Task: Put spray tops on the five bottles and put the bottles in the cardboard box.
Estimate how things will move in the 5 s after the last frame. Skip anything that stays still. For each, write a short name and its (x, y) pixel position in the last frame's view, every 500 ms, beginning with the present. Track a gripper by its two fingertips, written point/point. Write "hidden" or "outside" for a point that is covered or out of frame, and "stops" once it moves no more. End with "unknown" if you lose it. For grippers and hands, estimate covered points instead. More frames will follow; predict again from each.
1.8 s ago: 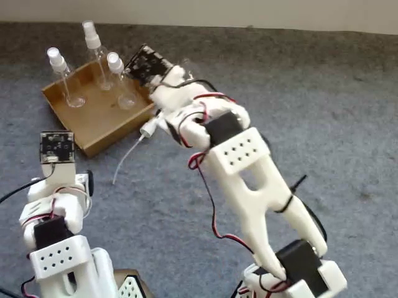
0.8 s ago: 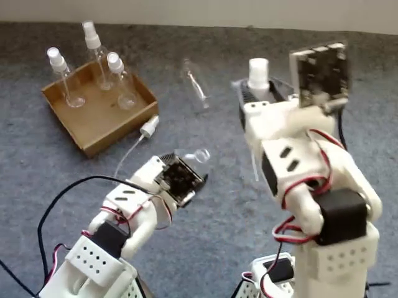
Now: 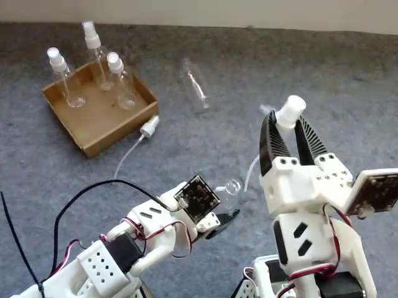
white spray top with tube: (283, 123) (275, 119) (266, 121) (269, 118) (270, 115) (270, 116) (267, 117) (259, 116) (252, 116) (254, 115) (256, 114)
clear plastic bottle: (221, 198) (222, 201) (224, 201) (224, 200) (225, 199) (222, 193) (218, 185) stops
left gripper: (208, 180)/(239, 210) (210, 182)/(241, 213) (212, 186)/(244, 212) (212, 184)/(244, 211) (212, 183)/(244, 210) (210, 176)/(244, 201) (206, 167)/(244, 189) stops
right gripper: (271, 111)/(299, 115) (265, 106)/(290, 110) (256, 107)/(280, 111) (259, 104)/(284, 107) (260, 101)/(286, 105) (259, 102)/(285, 106) (256, 103)/(282, 106) (246, 102)/(275, 103) (239, 104)/(269, 103) (241, 102)/(271, 102) (243, 101)/(274, 101)

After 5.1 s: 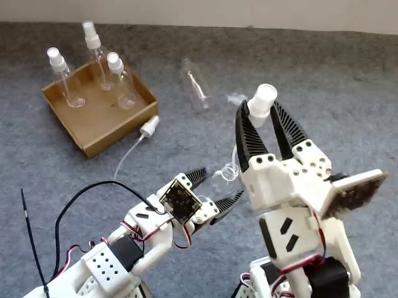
white spray top with tube: (257, 114) (242, 133) (227, 153) (191, 128) (163, 110) (146, 104) (142, 104) (154, 108) (171, 115) (194, 129) (196, 135)
clear plastic bottle: (218, 186) (217, 181) (216, 178) (186, 149) (161, 130) (146, 126) (142, 124) (152, 128) (166, 134) (186, 147) (190, 149)
left gripper: (206, 168)/(244, 190) (207, 163)/(243, 187) (206, 160)/(243, 184) (171, 136)/(213, 147) (143, 118)/(189, 119) (126, 112)/(174, 110) (121, 112)/(169, 109) (133, 116)/(181, 115) (148, 121)/(196, 124) (170, 132)/(217, 140) (173, 134)/(222, 144)
right gripper: (244, 101)/(274, 101) (231, 124)/(257, 123) (216, 148)/(239, 142) (216, 153)/(242, 141) (212, 161)/(232, 150) (199, 171)/(206, 167) (188, 176)/(192, 174) (182, 179)/(186, 178) (177, 182)/(181, 181) (177, 182)/(181, 181) (181, 180)/(185, 178)

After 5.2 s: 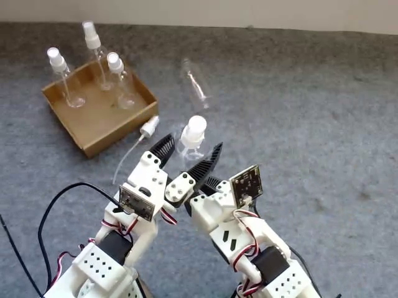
white spray top with tube: (193, 135) (182, 137) (171, 138) (155, 136) (111, 117) (70, 96) (69, 91) (70, 68) (72, 65) (73, 66) (75, 64)
clear plastic bottle: (190, 148) (184, 148) (178, 147) (165, 143) (125, 124) (86, 111) (85, 107) (84, 91) (84, 88) stops
left gripper: (172, 133)/(222, 142) (165, 132)/(215, 140) (158, 132)/(207, 137) (144, 129)/(192, 131) (100, 117)/(146, 113) (62, 105)/(108, 95) (61, 103)/(106, 94) (66, 95)/(105, 90) (68, 91)/(104, 87) (69, 88)/(103, 84) (71, 85)/(103, 82)
right gripper: (183, 178)/(187, 176) (190, 169)/(193, 167) (196, 160)/(200, 158) (202, 153)/(205, 151) (204, 160)/(207, 159) (212, 203)/(215, 201) (217, 222)/(221, 220) stops

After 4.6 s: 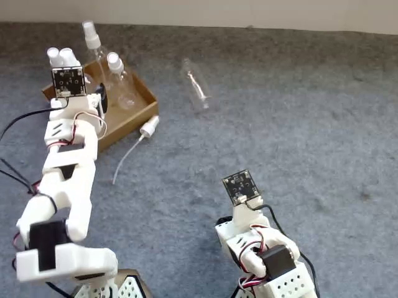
white spray top with tube: (73, 66) (76, 64) (78, 61) (79, 59) (80, 62) (88, 65) (86, 67) stops
clear plastic bottle: (84, 88) (85, 85) (86, 83) (86, 81) (88, 83) (95, 88) (94, 91) stops
clear bottle with white spray top: (66, 79) (63, 78) (60, 76) (57, 75) (57, 77) (62, 81) stops
left gripper: (70, 87)/(103, 84) (71, 84)/(103, 82) (73, 82)/(104, 79) (74, 80)/(106, 78) (74, 83)/(110, 82) (76, 92)/(116, 92) (71, 100)/(115, 99) (66, 114)/(114, 112) (61, 147)/(115, 145) (60, 166)/(119, 163) (59, 174)/(119, 169)

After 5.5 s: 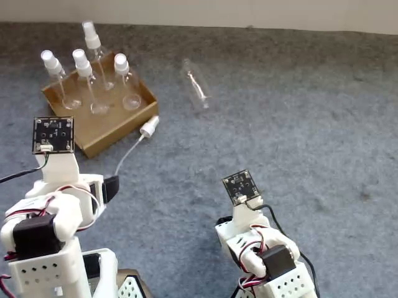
clear plastic bottle: (197, 85) (197, 85) (197, 85) (197, 85) (197, 85) (197, 85) (197, 85) (197, 85) (194, 85) (192, 85) (188, 85)
left gripper: (58, 183)/(119, 176) (57, 194)/(118, 183) (57, 194)/(118, 183) (80, 188)/(144, 189) (117, 160)/(173, 166) (141, 143)/(190, 151) (158, 118)/(201, 127) (167, 97)/(206, 94) (173, 94)/(207, 90) (179, 90)/(208, 85) (178, 87)/(204, 86)

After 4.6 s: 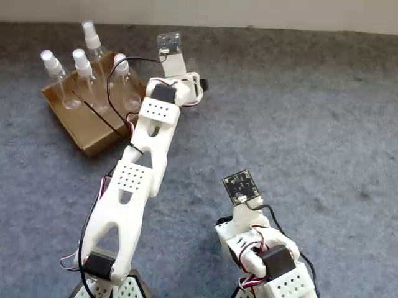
clear plastic bottle: (192, 85) (187, 85) (183, 79) (175, 49) (161, 73) (152, 136) (146, 182) (137, 200) (136, 207) stops
left gripper: (180, 89)/(208, 84) (177, 86)/(203, 86) (174, 77)/(199, 81) (161, 51)/(193, 55) (146, 73)/(180, 81) (138, 133)/(167, 145) (133, 177)/(156, 192) (127, 193)/(148, 208) (125, 202)/(149, 224) (122, 196)/(148, 216) (125, 194)/(151, 213)

